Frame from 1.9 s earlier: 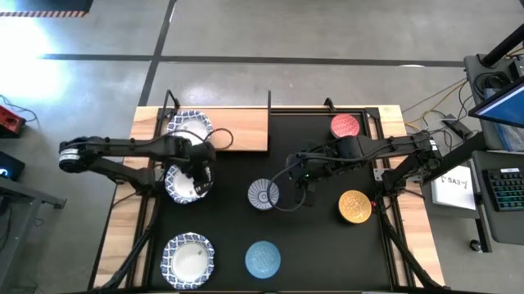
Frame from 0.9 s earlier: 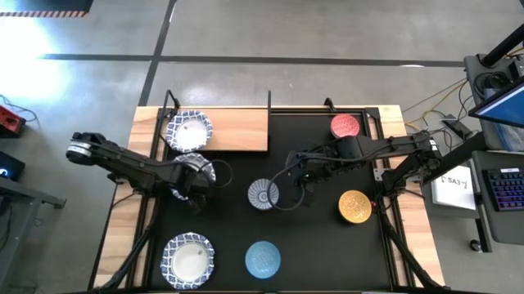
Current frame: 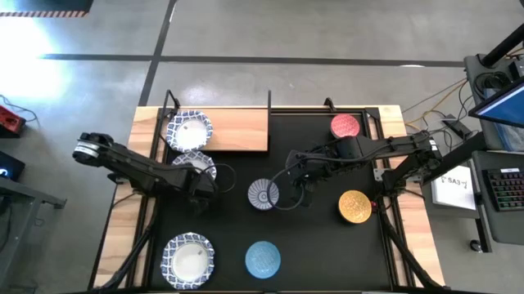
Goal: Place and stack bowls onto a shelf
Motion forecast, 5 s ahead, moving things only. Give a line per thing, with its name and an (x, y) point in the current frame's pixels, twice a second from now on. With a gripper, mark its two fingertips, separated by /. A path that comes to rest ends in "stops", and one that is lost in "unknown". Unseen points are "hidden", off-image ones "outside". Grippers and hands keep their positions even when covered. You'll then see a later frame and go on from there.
blue-patterned white plate: (193, 173) (200, 178) (220, 158) (210, 131) (190, 122) (186, 123) (188, 128) stops
left gripper: (192, 194)/(194, 189) (196, 195)/(198, 190) (209, 174)/(211, 170) (203, 149)/(204, 145) (193, 141)/(193, 137) (190, 142)/(190, 138) (191, 146)/(191, 142) (189, 150)/(190, 142) (203, 162)/(205, 150) (224, 194)/(230, 181) (241, 206)/(249, 192)

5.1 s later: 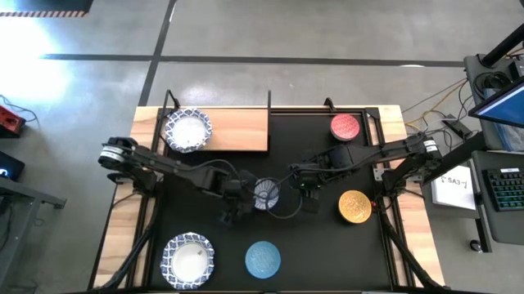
blue-patterned white plate: (187, 261) (187, 261) (187, 261) (187, 261) (189, 261) (193, 261) (195, 261) (195, 259) (203, 240) (216, 190) (211, 138)
left gripper: (244, 207)/(252, 194) (249, 207)/(257, 194) (248, 207)/(256, 193) (225, 216)/(235, 204) (196, 234)/(207, 228) (187, 243)/(197, 239) (183, 245)/(190, 246) (185, 240)/(189, 244) (192, 222)/(195, 225) (200, 175)/(203, 177) (193, 126)/(196, 128)

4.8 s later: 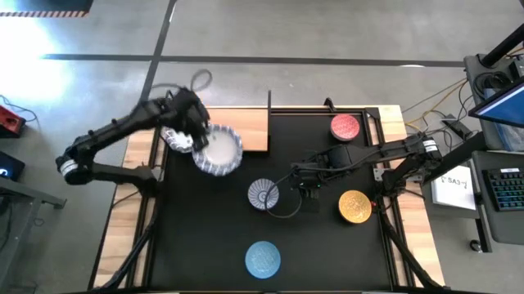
blue-patterned white plate: (217, 149) (201, 121) (190, 123) (189, 124) (189, 125) stops
left gripper: (199, 137)/(202, 139) (184, 109)/(187, 112) (178, 109)/(181, 111) (177, 109)/(180, 112) (176, 110)/(180, 111) (174, 110)/(184, 108) (189, 113)/(200, 109) (209, 131)/(221, 126) (220, 155)/(232, 149) (226, 177)/(236, 169) (230, 191)/(239, 182)
right gripper: (296, 189)/(293, 173) (296, 189)/(293, 173) (296, 189)/(293, 173) (296, 189)/(293, 173) (296, 189)/(293, 173) (296, 189)/(293, 173) (296, 189)/(293, 173) (306, 186)/(302, 170) (317, 173)/(316, 158) (325, 155)/(328, 141) (331, 143)/(336, 132)

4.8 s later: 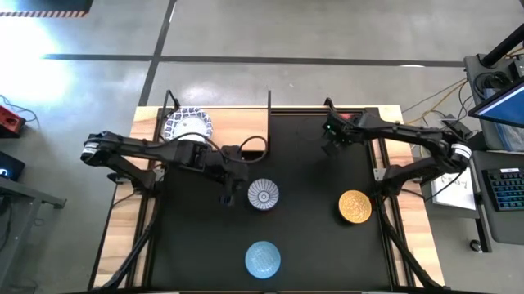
red and white bowl: (345, 127) (346, 130) (348, 132) (350, 134) (332, 156) (314, 177) (296, 199) (292, 210) (290, 213) (282, 213) (280, 213)
left gripper: (229, 190)/(238, 181) (231, 193)/(240, 183) (232, 196)/(241, 186) (233, 198)/(242, 188) (240, 199)/(251, 190) (247, 200)/(259, 192) (254, 201)/(267, 194) (264, 207)/(279, 198) (268, 215)/(279, 205) (265, 222)/(273, 208) (263, 221)/(269, 210)
right gripper: (330, 144)/(336, 131) (332, 142)/(337, 133) (334, 141)/(338, 135) (336, 140)/(340, 137) (326, 160)/(328, 157) (317, 181)/(317, 177) (307, 202)/(305, 198) (309, 207)/(305, 205) (309, 212)/(305, 208) (301, 213)/(298, 210) (301, 212)/(295, 207)

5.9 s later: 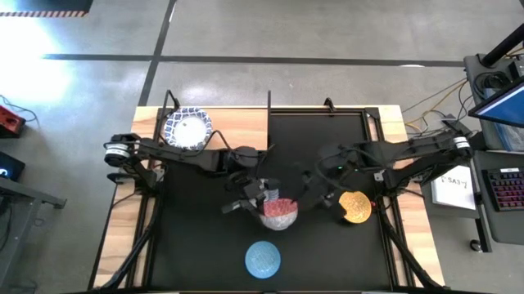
red and white bowl: (278, 214) (282, 183) (251, 146) (247, 139) (244, 132) stops
left gripper: (261, 216)/(264, 213) (266, 189)/(269, 185) (241, 155)/(245, 152) (239, 148)/(243, 145) (237, 141)/(241, 138) (236, 137)/(240, 135) (235, 138)/(241, 134) (234, 140)/(243, 133) (238, 154)/(248, 147) (242, 171)/(254, 164) (246, 184)/(260, 177)
right gripper: (305, 210)/(292, 202) (311, 184)/(301, 170) (309, 185)/(302, 171) (308, 186)/(302, 172) (307, 187)/(301, 173) (307, 187)/(301, 173) (308, 188)/(303, 174) (310, 188)/(305, 174) (318, 189)/(313, 175) (327, 197)/(325, 184) (334, 209)/(337, 197)

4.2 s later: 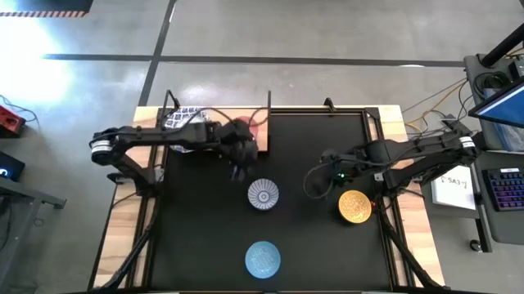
yellow and blue bowl: (355, 207) (355, 207) (355, 207) (354, 206) (351, 206) (349, 205) (300, 214) (282, 224) (275, 227) (268, 227) (266, 226)
left gripper: (240, 163)/(251, 156) (244, 176)/(256, 169) (248, 189)/(262, 183) (248, 192)/(263, 185) (251, 194)/(262, 187) (253, 197)/(262, 188) (249, 204)/(260, 197) (248, 211)/(260, 205) (248, 215)/(259, 209) (247, 217)/(258, 211) (248, 218)/(255, 213)
right gripper: (323, 189)/(318, 176) (329, 202)/(330, 189) (336, 214)/(342, 202) (337, 214)/(345, 206) (338, 214)/(344, 208) (339, 215)/(342, 210) (305, 224)/(305, 219) (298, 233)/(297, 228) (293, 233)/(292, 229) (287, 231)/(286, 227) (285, 230)/(284, 226)

